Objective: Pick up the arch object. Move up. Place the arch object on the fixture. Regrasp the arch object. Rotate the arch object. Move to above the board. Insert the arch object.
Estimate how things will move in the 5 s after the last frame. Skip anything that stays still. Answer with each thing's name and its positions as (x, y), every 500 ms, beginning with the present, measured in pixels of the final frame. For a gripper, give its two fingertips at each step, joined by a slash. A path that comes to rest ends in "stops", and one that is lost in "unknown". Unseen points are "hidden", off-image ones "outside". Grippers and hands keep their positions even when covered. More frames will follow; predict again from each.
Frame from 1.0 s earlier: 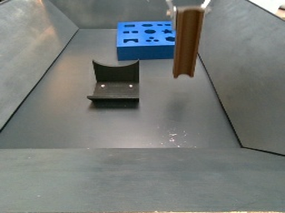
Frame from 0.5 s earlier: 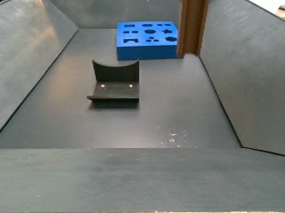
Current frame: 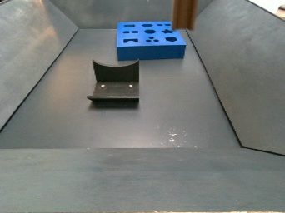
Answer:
brown arch object: (184, 14) (170, 4) hidden hidden hidden hidden (133, 7) (130, 14) (130, 16) (129, 18) (130, 19)
gripper: outside outside outside outside outside outside outside outside outside outside (123, 2)/(135, 2)

